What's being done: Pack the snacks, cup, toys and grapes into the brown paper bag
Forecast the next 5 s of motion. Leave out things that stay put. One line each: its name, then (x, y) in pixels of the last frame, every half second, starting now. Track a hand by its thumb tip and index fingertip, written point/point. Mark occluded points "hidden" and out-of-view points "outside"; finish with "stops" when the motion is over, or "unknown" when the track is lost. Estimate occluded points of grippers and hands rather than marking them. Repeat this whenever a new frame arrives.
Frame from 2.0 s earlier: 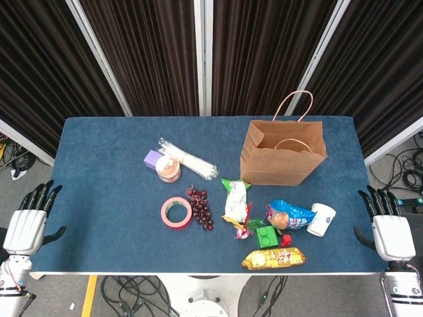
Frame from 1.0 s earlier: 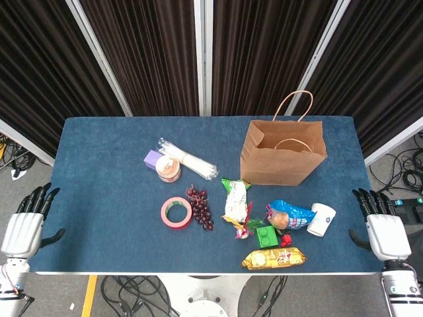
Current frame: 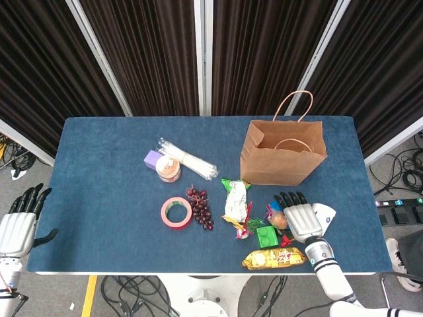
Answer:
blue snack bag: (290, 215) (290, 215) (288, 216) (280, 202) (268, 155) (293, 98) (312, 96) (290, 112) (285, 124) (282, 133) (273, 144)
left robot hand: (57, 230)/(51, 190) (56, 232)/(50, 191) (56, 232)/(51, 192) (60, 231)/(55, 190) (63, 230)/(58, 189) (66, 229)/(62, 189) (68, 232)/(65, 191) (70, 231)/(67, 190) (67, 229)/(64, 189) stops
right robot hand: (283, 232)/(275, 196) (281, 230)/(276, 193) (282, 230)/(280, 201) (283, 216)/(275, 185) (269, 173)/(263, 134) (291, 121)/(296, 74) (312, 118)/(317, 76) (292, 130)/(292, 92) (288, 139)/(283, 105) (286, 144)/(281, 110) (282, 139)/(279, 105)

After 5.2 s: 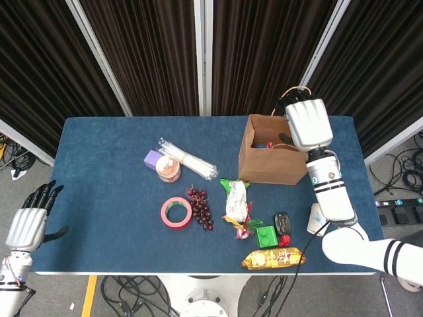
left robot hand: (67, 227)/(63, 187) (68, 227)/(63, 187) (65, 228)/(61, 188) (65, 229)/(60, 188) (64, 230)/(60, 190) (62, 232)/(57, 192) (60, 232)/(55, 193) (58, 233)/(52, 193) stops
right robot hand: (280, 135)/(278, 100) (249, 142)/(246, 108) (257, 200)/(243, 171) (298, 228)/(283, 197) (307, 261)/(290, 231) (303, 265)/(287, 235) (299, 268)/(283, 236) (294, 271)/(280, 238) (293, 270)/(280, 239) (293, 269)/(281, 240) (296, 265)/(283, 239)

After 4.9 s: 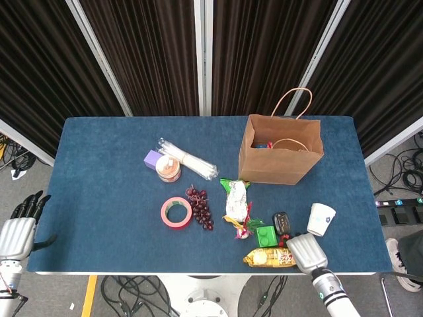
gold biscuit pack: (275, 258) (274, 249) (269, 221) (262, 170) (274, 124) (294, 107) (294, 122) (291, 134) (291, 143) stops
right robot hand: (295, 267)/(283, 240) (297, 260)/(286, 232) (291, 235)/(285, 205) (283, 186)/(279, 153) (298, 143)/(297, 107) (317, 126)/(317, 91) (313, 135)/(310, 105) (309, 138)/(306, 110) (309, 133)/(308, 105) (308, 132)/(301, 92) (298, 170)/(285, 134)

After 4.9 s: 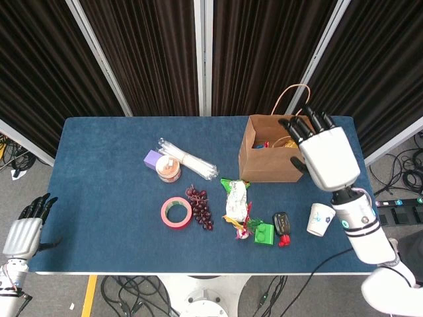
white paper cup: (321, 219) (321, 219) (321, 219) (321, 219) (316, 218) (314, 219) (316, 220) (316, 220) (290, 205) (234, 182) (261, 124)
right robot hand: (292, 158)/(280, 121) (321, 218)/(302, 188) (325, 223)/(311, 204) (324, 223)/(310, 205) (319, 221)/(304, 203) (315, 221)/(298, 201) (315, 222)/(298, 203) (316, 222)/(302, 206) (292, 209)/(278, 189) (239, 187)/(222, 162) (268, 137)/(259, 107)

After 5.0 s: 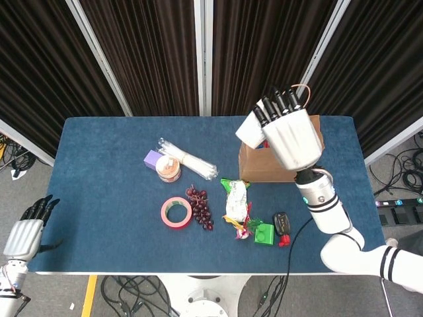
white paper cup: (258, 125) (306, 111) (298, 121) (273, 146) stops
colorful feather shuttlecock: (243, 225) (243, 225) (243, 225) (243, 225) (243, 225) (243, 225) (243, 225) (242, 226) (236, 233) (240, 224) (240, 225)
right robot hand: (265, 138)/(255, 108) (310, 123)/(308, 90) (303, 127)/(303, 92) (292, 130)/(286, 94) (259, 148)/(249, 107) (232, 191)/(212, 174) (239, 188)/(224, 170) (241, 195)/(227, 179) (237, 200)/(222, 185) (231, 203)/(215, 188) (229, 202)/(212, 189)

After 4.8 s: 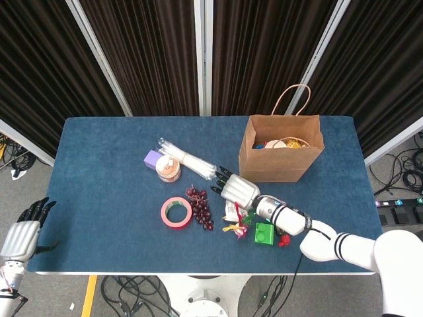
green and white snack bag: (235, 201) (235, 201) (237, 201) (236, 199) (219, 187) (211, 155) (249, 118) (292, 108) (295, 115) (294, 120) (297, 127)
right robot hand: (229, 201)/(211, 188) (230, 204)/(214, 191) (233, 204)/(222, 189) (233, 199)/(226, 178) (219, 191)/(208, 168) (214, 165)/(201, 139) (253, 133)/(246, 99) (294, 121)/(295, 85) (295, 125)/(296, 93) (290, 127)/(292, 96) (289, 127)/(291, 100)

